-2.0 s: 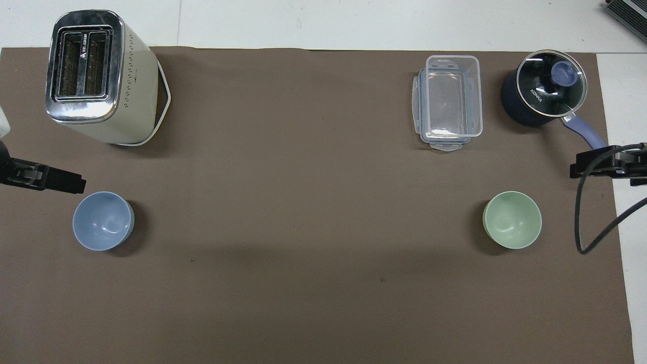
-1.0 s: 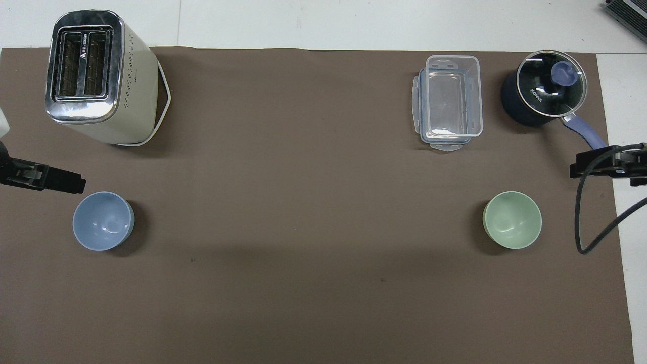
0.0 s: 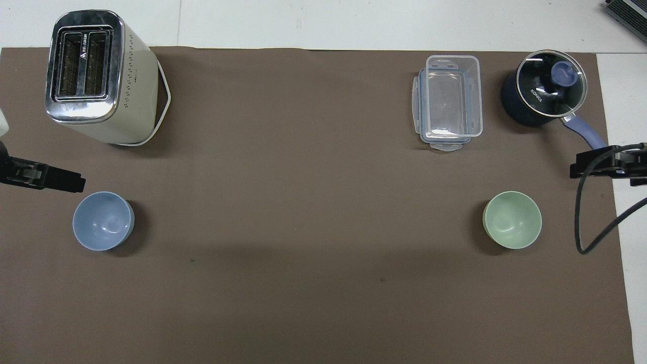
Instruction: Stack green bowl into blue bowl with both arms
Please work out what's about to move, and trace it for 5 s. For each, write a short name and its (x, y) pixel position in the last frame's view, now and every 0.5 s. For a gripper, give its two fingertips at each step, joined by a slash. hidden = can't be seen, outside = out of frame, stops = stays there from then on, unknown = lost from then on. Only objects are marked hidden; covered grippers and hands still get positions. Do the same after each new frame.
robot's left gripper: (77, 183)/(21, 174) (76, 183)/(21, 174) (76, 182)/(21, 173) (64, 178)/(8, 171) (44, 176)/outside (37, 177)/outside (51, 193)/(15, 183) (62, 208)/(33, 198) (76, 214)/(50, 208) (85, 217)/(60, 212) (81, 215)/(71, 213)

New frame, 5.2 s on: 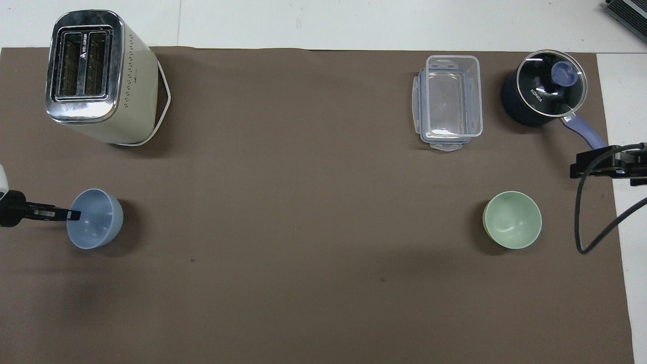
blue bowl: (95, 218) (95, 211) (136, 207) (196, 206) (270, 209) (300, 214) stops
robot's left gripper: (74, 214)/(73, 214) (71, 204)/(70, 204) (101, 202)/(99, 202) (175, 200)/(173, 200) (246, 213)/(244, 213) (274, 216)/(272, 216) (274, 216)/(273, 216) (280, 213)/(263, 216) (255, 193)/(216, 195) (159, 180)/(114, 175) (83, 163)/(25, 151)

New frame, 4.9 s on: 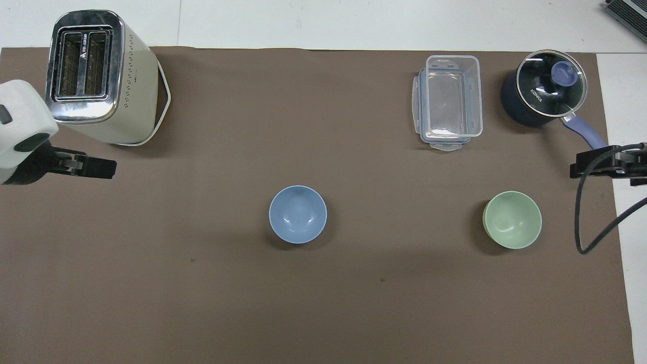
green bowl: (513, 219) (513, 219) (513, 219) (513, 219) (513, 219) (513, 219) (513, 219) (511, 217) (510, 206) (488, 189) (426, 173)
robot's left gripper: (102, 164)/(47, 154) (67, 155)/(7, 142) (67, 157)/(7, 144) (54, 173)/outside stops
robot's right gripper: (631, 178)/(574, 171) (631, 178)/(574, 171) (631, 178)/(574, 171) (626, 166)/(571, 165) (576, 166)/(531, 169) (557, 184)/(520, 191) (548, 206)/(514, 212) (538, 209)/(522, 212) (535, 206)/(533, 206) (524, 179)/(522, 180) (459, 174)/(457, 174)

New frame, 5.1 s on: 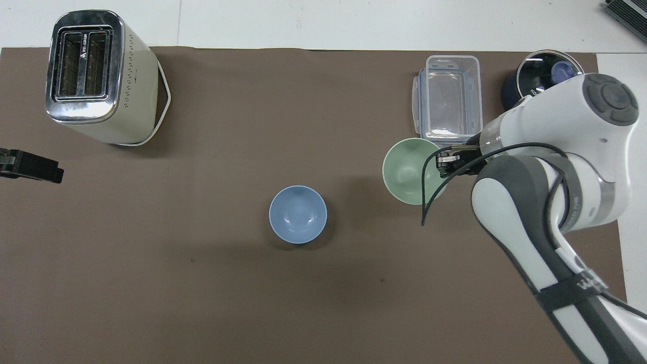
green bowl: (416, 171) (346, 186) (298, 200) (296, 200) (295, 204) (293, 211) (297, 213) stops
robot's right gripper: (445, 173)/(443, 173) (366, 191)/(364, 191) (325, 207)/(323, 206) (325, 205)/(323, 205) (325, 208)/(323, 207) (322, 215)/(320, 215) (327, 219)/(325, 218) (330, 217)/(322, 216) (357, 197)/(321, 190) (433, 161)/(391, 152) (492, 166)/(443, 154)

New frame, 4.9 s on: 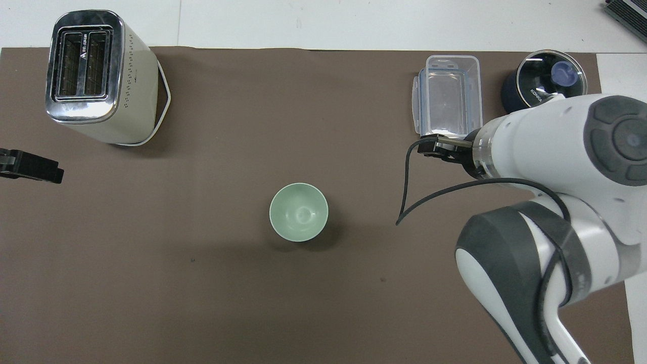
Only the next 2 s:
robot's right gripper: (476, 163)/(429, 151) (548, 167)/(494, 158) (642, 178)/(583, 173) (636, 190)/(578, 185) (640, 201)/(580, 197)

